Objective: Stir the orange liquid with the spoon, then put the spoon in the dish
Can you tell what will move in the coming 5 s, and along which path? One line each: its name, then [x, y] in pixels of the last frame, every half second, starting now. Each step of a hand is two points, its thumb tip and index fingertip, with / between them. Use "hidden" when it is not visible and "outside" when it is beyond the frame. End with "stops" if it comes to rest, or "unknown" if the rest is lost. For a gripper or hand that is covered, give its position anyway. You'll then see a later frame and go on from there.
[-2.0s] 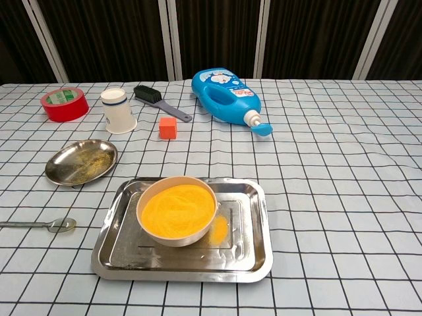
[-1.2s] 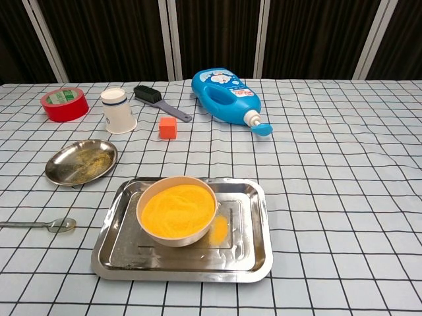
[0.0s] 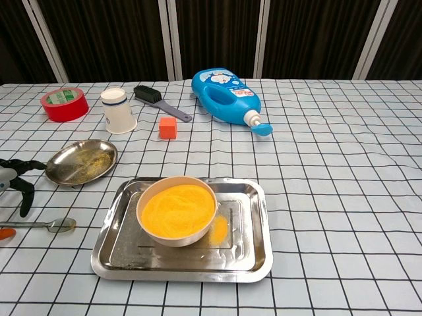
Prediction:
metal spoon: [38, 225] [38, 225] [37, 227] [50, 207] [86, 171] [151, 188] [163, 192] stops
silver robot hand: [14, 232]/[23, 215] [21, 228]/[28, 220] [20, 230]/[27, 222] [32, 208]/[38, 201] [67, 170]/[73, 163] [131, 186]/[136, 178] [139, 197]/[152, 173] [124, 184]/[144, 151] [125, 186]/[138, 166] [136, 192]/[145, 180] [140, 191]/[148, 183]

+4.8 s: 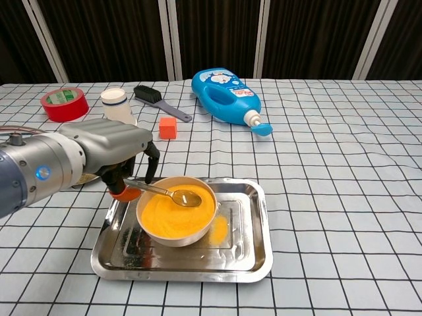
metal spoon: [163, 192] [163, 192] [163, 187] [164, 176] [156, 171] [162, 173] [171, 180] [171, 180] [160, 172] [169, 185] [173, 182]
silver robot hand: [139, 192]/[148, 182] [142, 190]/[148, 183] [142, 182]/[148, 177] [142, 168]/[148, 164] [140, 153]/[146, 151] [148, 157]/[156, 153] [161, 167]/[169, 163] [161, 166]/[168, 162] [147, 155]/[155, 152] [160, 172]/[168, 168] [163, 169]/[171, 166]

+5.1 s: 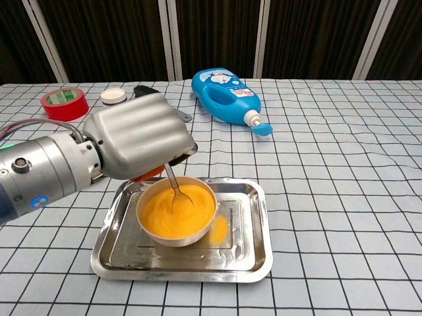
metal spoon: [173, 181] [173, 173] [174, 173] [181, 173] [180, 189] [169, 184] [171, 169] [181, 188] [171, 174] [167, 167] [176, 175]
silver robot hand: [163, 167]/[171, 164] [164, 158]/[174, 154] [167, 162]/[177, 158] [173, 157]/[183, 154] [172, 173]/[183, 169] [162, 168]/[172, 165] [162, 154]/[172, 150] [172, 170]/[182, 166] [163, 157]/[172, 154] [160, 152]/[169, 149] [169, 162]/[179, 159]

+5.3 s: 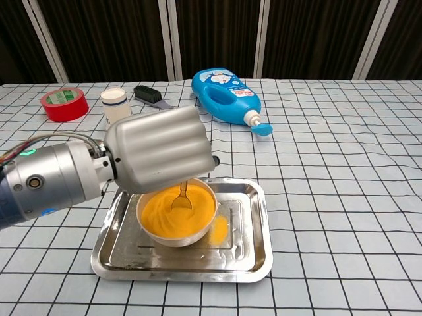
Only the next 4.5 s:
metal spoon: [184, 186] [181, 175] [174, 169] [174, 167] [170, 161] [137, 145] [75, 134] [55, 150] [61, 165] [61, 165]
silver robot hand: [177, 173]/[188, 170] [173, 160]/[183, 157] [166, 153]/[176, 150] [167, 154]/[178, 150] [164, 147]/[174, 144] [127, 130]/[135, 126] [58, 123]/[63, 119] [39, 144]/[44, 139] [44, 159]/[44, 147] [26, 152]/[32, 127]

